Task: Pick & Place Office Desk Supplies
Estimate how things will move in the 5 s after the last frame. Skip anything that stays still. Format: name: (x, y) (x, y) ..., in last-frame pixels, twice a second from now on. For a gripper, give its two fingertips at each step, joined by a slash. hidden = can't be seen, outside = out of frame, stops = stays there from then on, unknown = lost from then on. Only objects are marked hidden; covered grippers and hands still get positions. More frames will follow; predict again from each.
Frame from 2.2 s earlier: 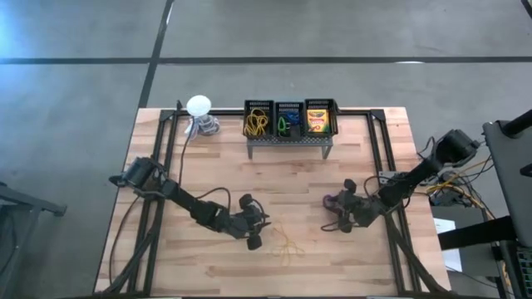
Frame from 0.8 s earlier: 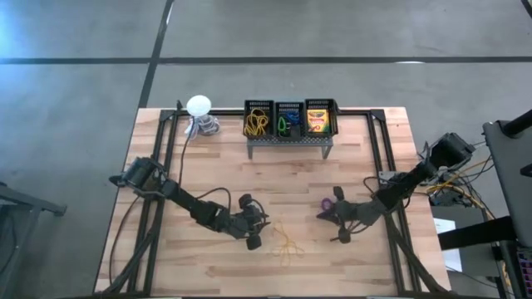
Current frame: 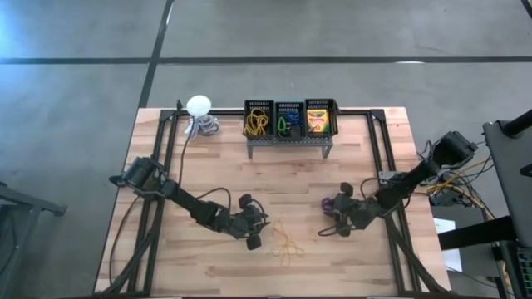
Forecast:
purple hair tie: (327, 204) (315, 210) (303, 215) (282, 181) (288, 114) (289, 119) (292, 123) stops
robot's right gripper: (324, 213)/(325, 205) (324, 212)/(324, 212) (308, 223)/(308, 222) (272, 186)/(272, 184) (285, 114)/(286, 113) (285, 122)/(286, 121) (289, 129)/(291, 123) (292, 204)/(291, 197) (305, 242)/(304, 238) (300, 241)/(299, 237) (300, 240)/(300, 237)

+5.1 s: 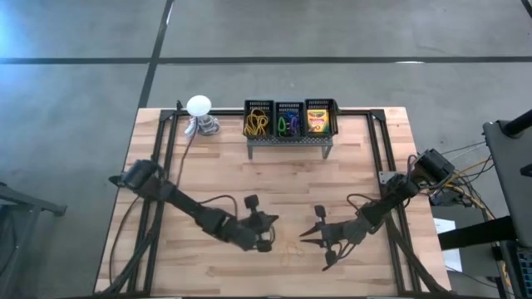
yellow rubber band: (279, 237) (275, 226) (281, 231) (286, 235) (287, 237) (288, 238) (286, 233) (273, 198) (260, 136) (260, 119) (260, 121)
robot's left gripper: (278, 215)/(278, 215) (276, 207)/(276, 207) (278, 216)/(278, 216) (280, 220)/(280, 225) (286, 223)/(285, 237) (282, 223)/(282, 233) (280, 228)/(280, 229) (272, 193)/(272, 193) (259, 119)/(259, 119) (258, 117)/(261, 120) (251, 113)/(259, 121)

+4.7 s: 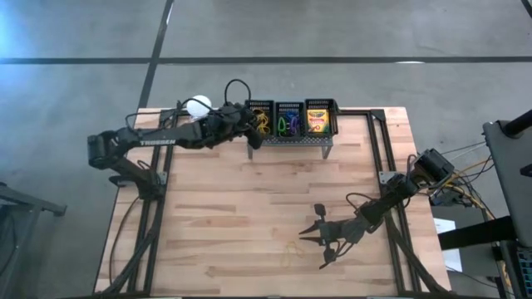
yellow rubber band: (291, 252) (291, 252) (291, 252) (291, 252) (291, 252) (291, 252) (288, 246) (284, 236) (282, 234) (281, 233) (271, 208)
robot's left gripper: (257, 116)/(261, 120) (248, 116)/(257, 126) (255, 125)/(264, 136) (263, 176)/(268, 193) (253, 201)/(257, 216) (269, 211)/(273, 226) (274, 219)/(276, 235) (279, 222)/(281, 238) (280, 223)/(281, 230) (279, 226)/(279, 226) (272, 203)/(272, 204)
robot's right gripper: (300, 238)/(299, 235) (300, 238)/(299, 235) (300, 239)/(299, 236) (298, 254)/(296, 246) (290, 248)/(288, 240) (291, 245)/(290, 244) (284, 226)/(284, 226) (282, 224)/(282, 224) (282, 224)/(282, 224) (283, 231)/(283, 229) (298, 237)/(298, 234)

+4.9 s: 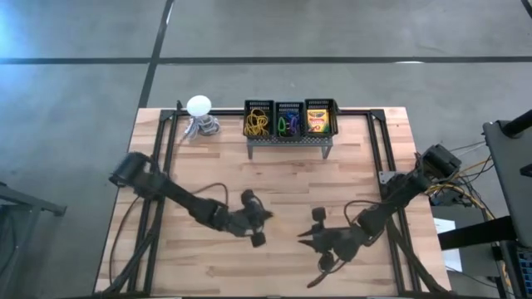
yellow rubber band: (274, 224) (260, 144) (260, 112) stops
robot's left gripper: (275, 215)/(275, 215) (255, 120)/(255, 120) (255, 105)/(256, 107) (247, 108)/(254, 114) (263, 168)/(267, 177) (249, 199)/(250, 208) (249, 193)/(251, 202) stops
robot's right gripper: (299, 241)/(298, 237) (296, 236)/(296, 233) (296, 236)/(296, 233) (296, 236)/(296, 233) (298, 235)/(298, 232) (311, 215)/(311, 213) (330, 198)/(329, 196) (336, 191)/(335, 189) (342, 185)/(341, 183) (336, 183)/(336, 181) (335, 184)/(335, 182)

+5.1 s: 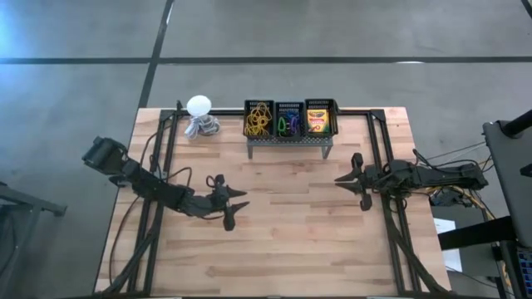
robot's left gripper: (247, 194)/(250, 203) (230, 176)/(232, 185) (211, 183)/(209, 193) (210, 184)/(207, 194) (210, 179)/(208, 188) (210, 178)/(209, 188) (210, 178)/(209, 188) (210, 179)/(208, 188) (210, 179)/(208, 188) (210, 175)/(210, 182) (210, 178)/(210, 178)

